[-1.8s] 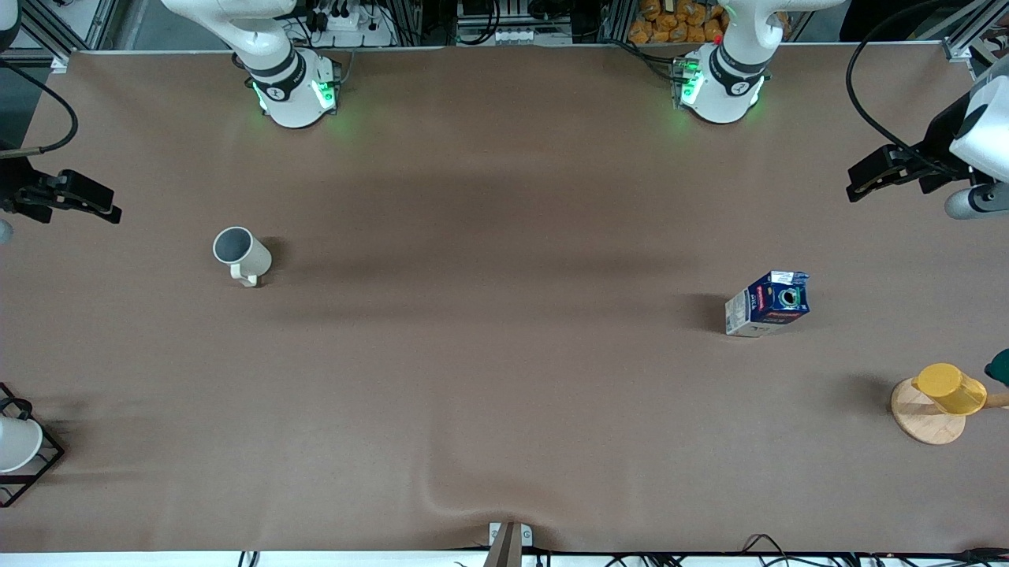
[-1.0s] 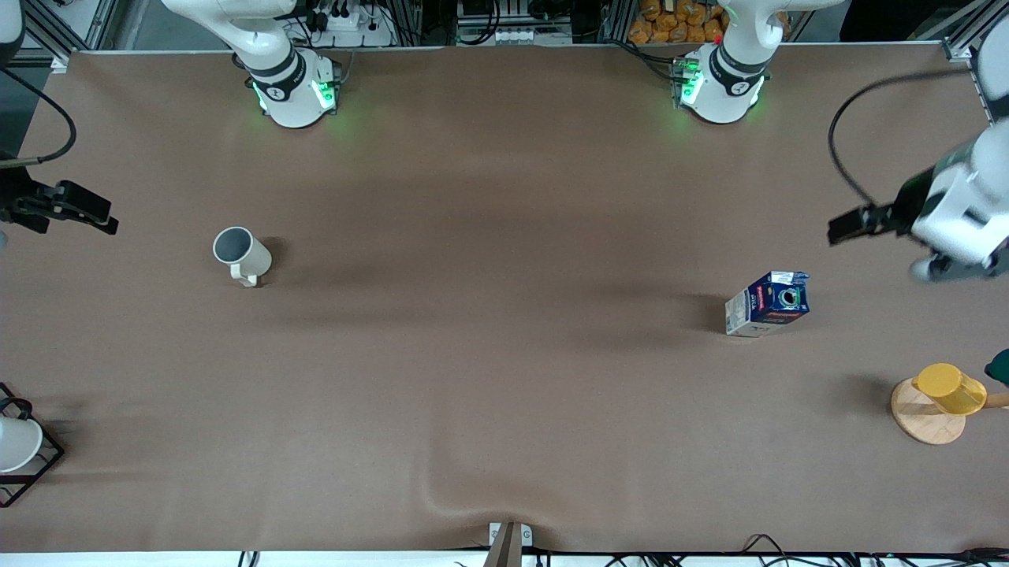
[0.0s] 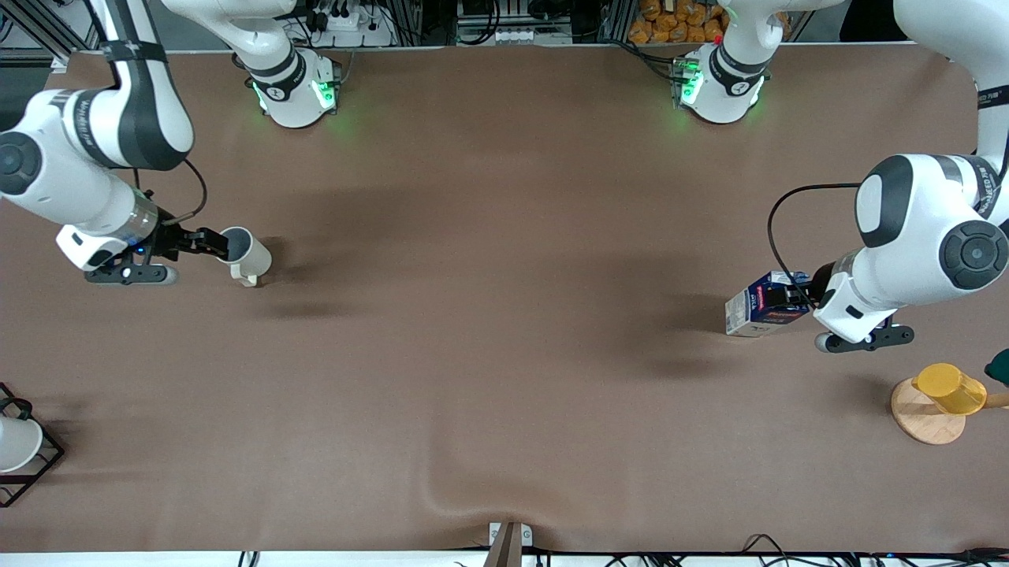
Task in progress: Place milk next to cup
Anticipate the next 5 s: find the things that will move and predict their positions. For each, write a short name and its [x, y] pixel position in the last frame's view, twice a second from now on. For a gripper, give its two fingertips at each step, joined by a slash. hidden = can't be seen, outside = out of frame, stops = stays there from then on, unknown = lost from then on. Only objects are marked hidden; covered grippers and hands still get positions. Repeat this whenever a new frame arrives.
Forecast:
white mug: [243, 255] [243, 255] [243, 255] [243, 257] [242, 265] [260, 269] [335, 256] [425, 234] [461, 232] [492, 230] [489, 256]
blue and white milk carton: [766, 304] [766, 304] [766, 304] [766, 305] [767, 307] [768, 313] [762, 321] [751, 327] [745, 329] [739, 331] [732, 329]
robot's left gripper: [771, 302]/[820, 295] [768, 299]/[816, 292] [764, 299]/[811, 292] [763, 300]/[808, 293] [771, 299]/[796, 296] [775, 307]/[800, 303] [770, 312]/[795, 310] [750, 315]/[776, 314] [743, 317]/[769, 315] stops
robot's right gripper: [176, 256]/[223, 255] [215, 247]/[249, 246] [234, 255]/[261, 254] [249, 257]/[251, 257] [241, 259]/[243, 259] [279, 269]/[281, 269] [336, 255]/[338, 255] [457, 231]/[460, 231] [485, 232]/[487, 233] [502, 231]/[504, 231] [496, 256]/[498, 257]

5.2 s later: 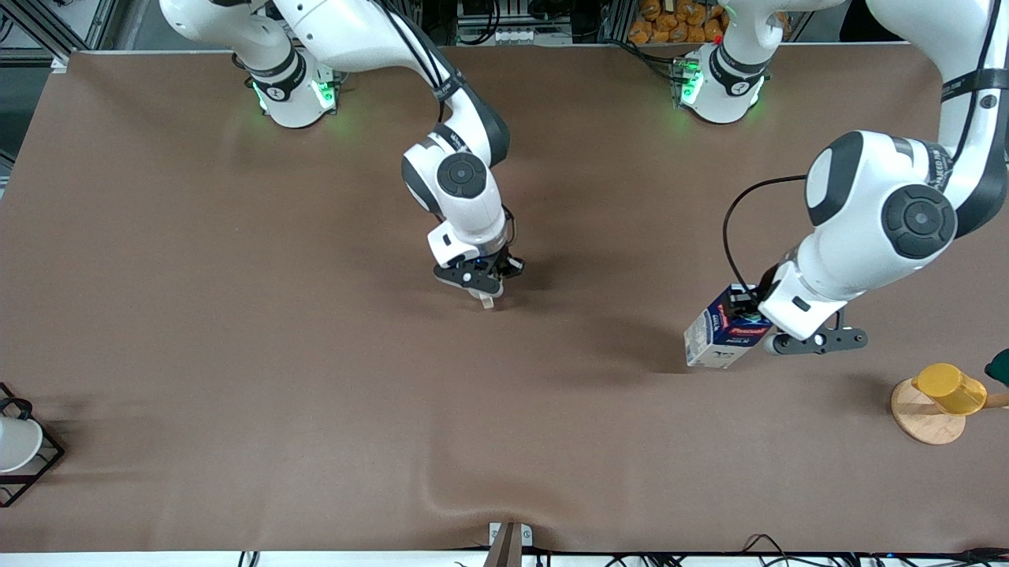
blue and white milk carton: [727, 328] [710, 323] [642, 294] [575, 252] [537, 216] [513, 213] [497, 214] [491, 219] stops
robot's left gripper: [730, 315]/[756, 313] [715, 312]/[741, 309] [643, 279]/[669, 275] [565, 233]/[589, 231] [522, 205]/[544, 200] [499, 201]/[522, 198] [483, 198]/[506, 196] [475, 205]/[498, 203] [475, 210]/[503, 207] [462, 211]/[508, 207] [524, 229]/[577, 217]
robot's right gripper: [496, 278]/[498, 279] [487, 277]/[508, 283] [400, 283]/[450, 290] [220, 277]/[274, 275] [96, 218]/[156, 212] [67, 210]/[129, 203] [43, 207]/[108, 201] [21, 204]/[88, 200] outside/[65, 200] outside/[54, 200] [19, 211]/[87, 210]

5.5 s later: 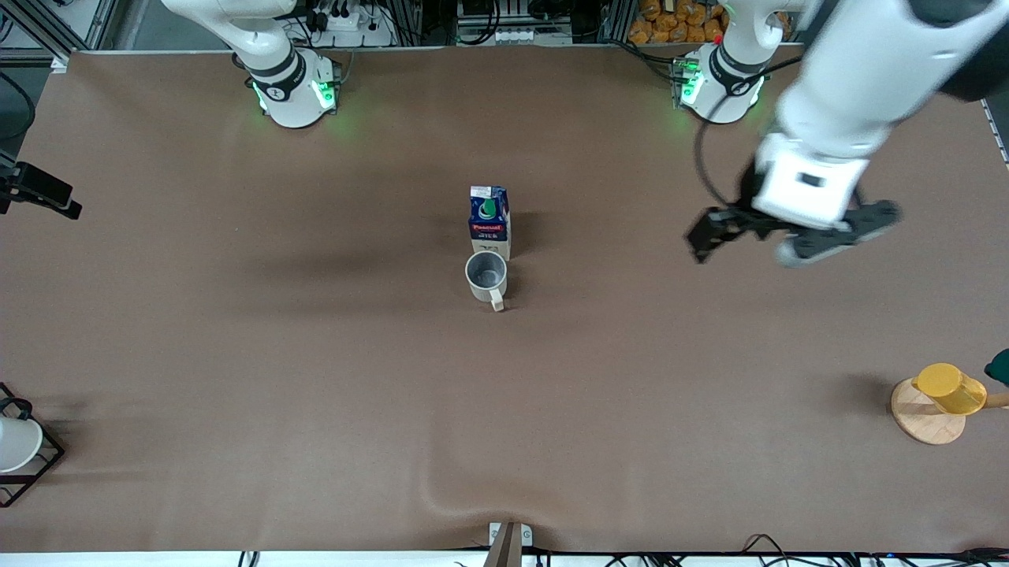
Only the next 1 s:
robot's left gripper: [703, 260]/[759, 238] [796, 251]/[857, 230] [856, 232]/[923, 217]

